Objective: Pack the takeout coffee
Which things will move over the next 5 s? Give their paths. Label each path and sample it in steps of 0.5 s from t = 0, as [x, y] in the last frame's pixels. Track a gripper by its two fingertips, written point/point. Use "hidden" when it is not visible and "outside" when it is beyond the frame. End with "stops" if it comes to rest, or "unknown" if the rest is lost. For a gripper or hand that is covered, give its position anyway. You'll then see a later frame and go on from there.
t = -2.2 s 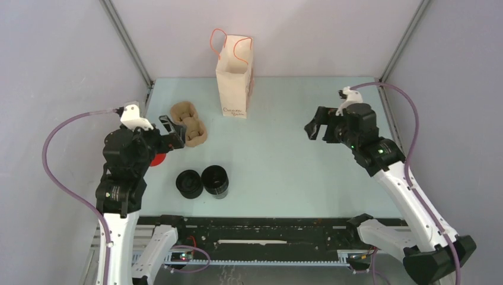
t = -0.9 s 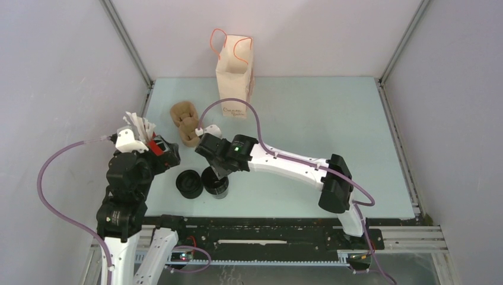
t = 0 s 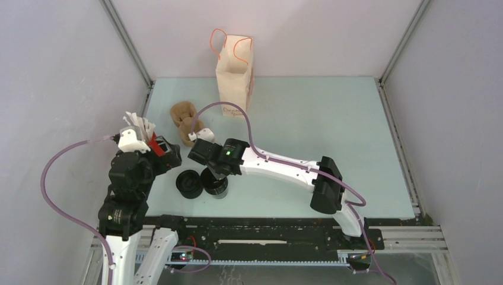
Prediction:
dark plastic coffee cup: [215, 182] [213, 182] [213, 183] [213, 182] [215, 184] [214, 184] [214, 184] [214, 180] [243, 160] [287, 152] [284, 153]
robot's left gripper: [154, 153]/[177, 145] [154, 153]/[177, 145] [155, 153]/[179, 145] [156, 153]/[180, 145] [157, 153]/[181, 145] [158, 153]/[181, 146] [158, 153]/[181, 146] [157, 153]/[181, 146] [162, 154]/[185, 147] [187, 174]/[204, 168] [189, 173]/[200, 167]
robot's right gripper: [222, 170]/[224, 169] [222, 170]/[222, 170] [222, 170]/[222, 170] [223, 169]/[224, 169] [222, 171]/[226, 167] [223, 173]/[225, 171] [223, 171]/[224, 171] [221, 173]/[221, 173] [265, 134]/[265, 134] [299, 148]/[299, 148] [294, 148]/[294, 148]

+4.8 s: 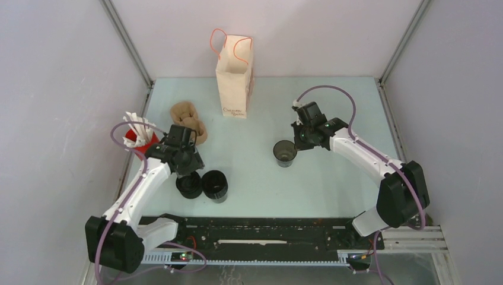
black cup lid: [189, 183] [189, 183] [189, 183] [189, 183] [190, 183] [190, 183] [191, 183] [192, 183] [188, 170] [202, 144] [254, 129]
robot's left gripper: [190, 173]/[201, 167] [192, 173]/[199, 170] [192, 173]/[197, 171] [176, 181]/[187, 175] [178, 189]/[184, 185] [178, 189]/[183, 185] [178, 189]/[182, 186] [179, 189]/[182, 187] [177, 189]/[178, 189] [187, 131]/[187, 131] [261, 123]/[261, 123]
robot's right gripper: [296, 148]/[296, 148] [293, 149]/[293, 149] [292, 149]/[292, 149] [291, 150]/[291, 150] [291, 150]/[291, 150] [288, 151]/[295, 149] [293, 141]/[304, 138] [294, 142]/[306, 140] [294, 141]/[305, 138] [287, 143]/[300, 139] [277, 147]/[279, 133]

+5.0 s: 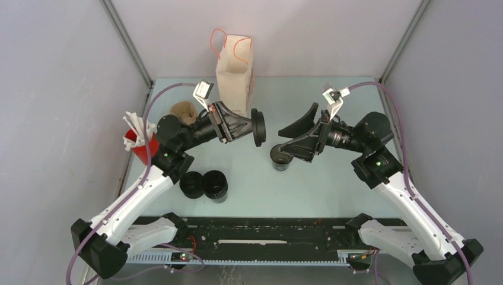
black cup lid: [258, 128] [259, 127] [263, 128] [265, 129] [264, 130] [265, 131] [288, 126] [283, 151] [281, 147] [281, 152] [281, 153]
robot's left gripper: [261, 123]/[261, 123] [264, 124]/[264, 124] [266, 125]/[266, 125] [266, 127]/[266, 127] [267, 128]/[267, 128] [265, 130]/[267, 130] [230, 133]/[245, 131] [212, 102]/[234, 99] [210, 99]/[232, 98] [210, 102]/[232, 102] [209, 104]/[231, 104]
robot's right gripper: [278, 146]/[279, 132] [273, 137]/[270, 127] [269, 135]/[268, 124] [267, 136]/[270, 127] [264, 135]/[266, 127] [265, 134]/[268, 127] [284, 130]/[294, 125] [280, 152]/[297, 145] [274, 147]/[290, 139] [275, 153]/[290, 145] [275, 156]/[290, 147]

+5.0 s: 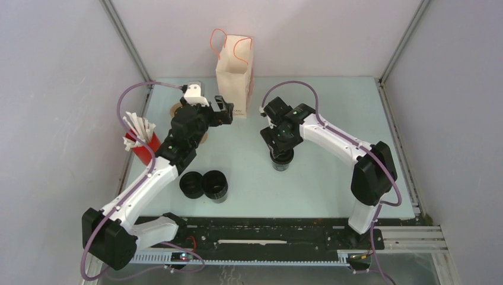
robot's left gripper: [209, 104]/[231, 104] [209, 104]/[231, 103] [209, 104]/[231, 103] [209, 104]/[231, 103] [215, 108]/[237, 108] [246, 130]/[259, 129] [262, 147]/[266, 146] [266, 152]/[269, 150] stops
robot's right gripper: [275, 156]/[290, 148] [275, 158]/[290, 149] [275, 158]/[291, 150] [274, 159]/[291, 149] [275, 152]/[294, 142] [302, 144]/[314, 147] [299, 146]/[302, 151] [296, 149]/[298, 153] [293, 151]/[295, 154] stops

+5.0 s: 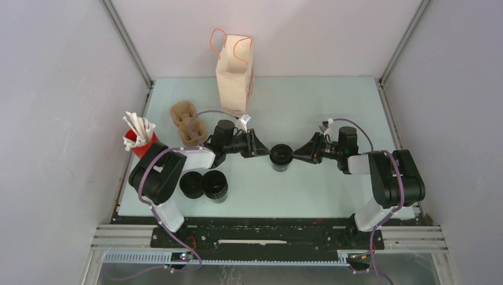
dark plastic coffee cup: [281, 157] [281, 158] [281, 160] [282, 175] [283, 186] [279, 191] [273, 178] [284, 162] [279, 168] stops
black cup lid: [281, 154] [280, 155] [277, 157] [263, 177] [249, 185] [247, 183] [247, 183] [247, 183] [247, 183] [248, 183] [249, 179]
robot's left gripper: [267, 153]/[270, 152] [267, 151]/[269, 150] [264, 155]/[268, 154] [269, 153]/[274, 153] [252, 155]/[267, 154] [238, 162]/[256, 161] [227, 158]/[245, 156] [230, 162]/[247, 161] [236, 168]/[247, 169] [236, 173]/[245, 175] [239, 174]/[243, 175]
robot's right gripper: [292, 153]/[294, 156] [292, 153]/[293, 155] [293, 147]/[296, 153] [290, 152]/[295, 158] [288, 162]/[303, 164] [274, 190]/[295, 181] [288, 186]/[291, 184] [291, 157]/[291, 157] [288, 162]/[288, 162] [285, 164]/[292, 162] [290, 153]/[302, 150]

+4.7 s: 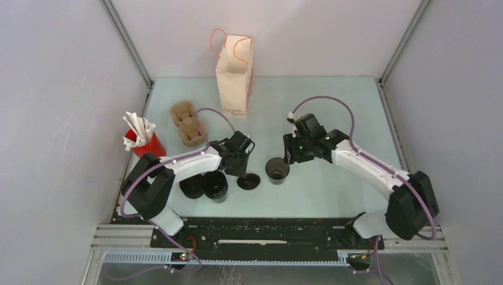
black cup lid: [248, 181] [250, 178] [250, 178] [240, 156] [255, 136] [257, 137] [258, 138] [262, 138] [267, 137] [274, 143] [278, 159]
robot's left gripper: [238, 174]/[243, 175] [240, 175]/[242, 175] [240, 175]/[242, 176] [229, 154]/[230, 154] [252, 131]/[253, 131] [257, 135]/[257, 135] [258, 135]/[258, 135] [258, 135]/[258, 135] [257, 138]/[259, 138] [229, 139]/[239, 135] [230, 150]/[241, 145]
robot's right gripper: [285, 161]/[296, 159] [290, 157]/[302, 154] [289, 159]/[300, 157] [284, 156]/[297, 153] [267, 143]/[272, 135] [261, 144]/[260, 136] [258, 144]/[257, 137] [256, 140]/[256, 137] [258, 139]/[259, 137] [273, 147]/[282, 143] [276, 163]/[291, 158]

